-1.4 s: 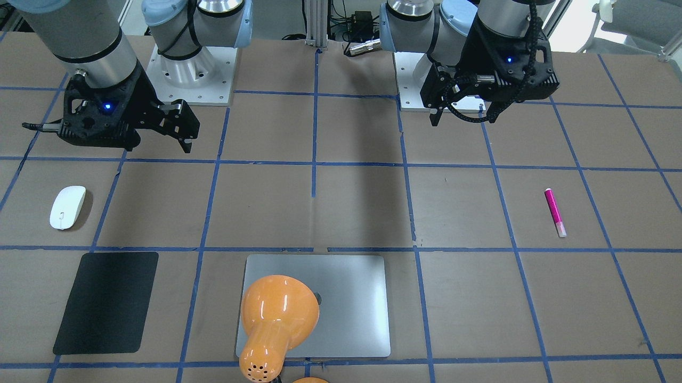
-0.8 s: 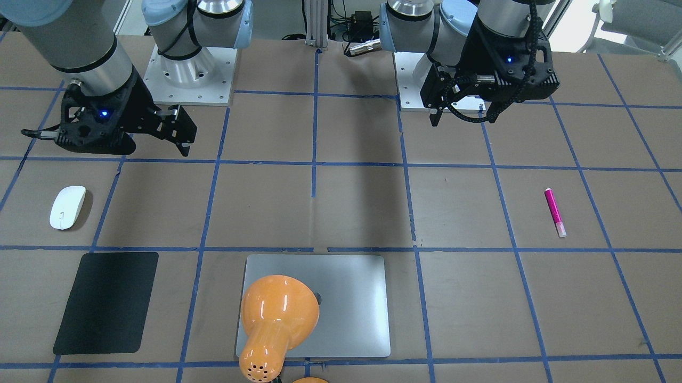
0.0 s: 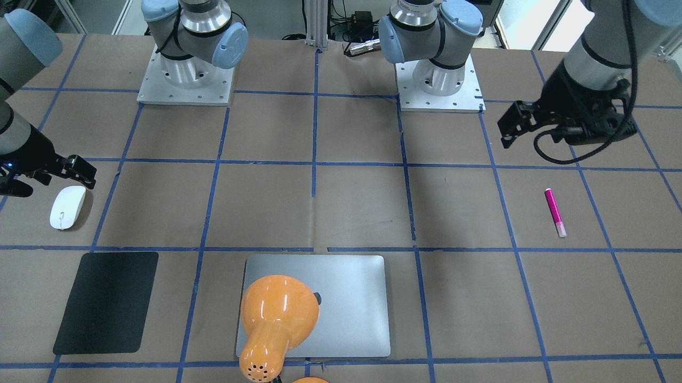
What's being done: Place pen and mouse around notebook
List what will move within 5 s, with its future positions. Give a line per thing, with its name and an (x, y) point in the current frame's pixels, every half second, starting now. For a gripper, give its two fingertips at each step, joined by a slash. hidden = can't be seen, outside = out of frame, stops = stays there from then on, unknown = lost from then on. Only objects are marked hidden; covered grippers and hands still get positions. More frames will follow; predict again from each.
white computer mouse: (67, 207) (67, 207) (67, 207) (67, 207) (73, 230) (80, 255) (88, 278) (101, 288) stops
pink pen: (555, 213) (555, 213) (555, 213) (555, 213) (528, 210) (499, 206) (463, 203) (379, 197) (346, 196) (314, 196) (313, 199)
robot's left gripper: (550, 139)/(504, 144) (589, 174)/(550, 175) (573, 204)/(539, 200) (566, 214)/(536, 211) (554, 215)/(548, 215) (535, 205)/(530, 207) (467, 205)/(463, 209) (384, 196)/(381, 201) (329, 193)/(328, 199) (318, 193)/(316, 199) (318, 187)/(309, 209)
robot's right gripper: (93, 185)/(51, 181) (81, 192)/(43, 190) (81, 200)/(44, 198) (85, 207)/(50, 205) (83, 206)/(59, 205) (74, 225)/(46, 226) (106, 278)/(78, 277) (118, 287)/(91, 287) (115, 290)/(72, 289) (129, 265)/(78, 268) (162, 219)/(107, 223)

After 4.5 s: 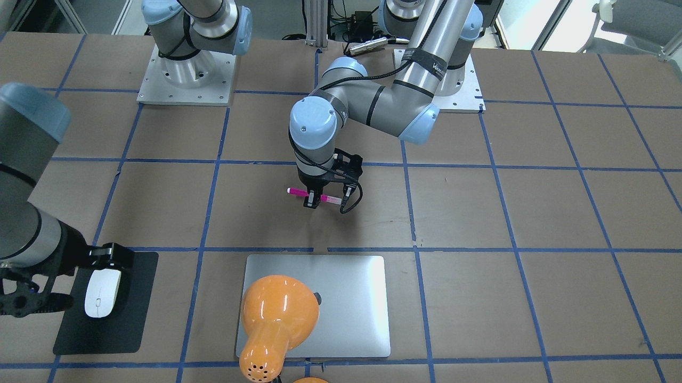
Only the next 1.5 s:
robot's left gripper: (318, 193)/(316, 199) (317, 187)/(310, 209) (361, 169)/(329, 192) (451, 138)/(405, 144)
robot's right gripper: (127, 267)/(76, 269) (161, 221)/(106, 224) (172, 187)/(117, 188) (179, 169)/(123, 168)

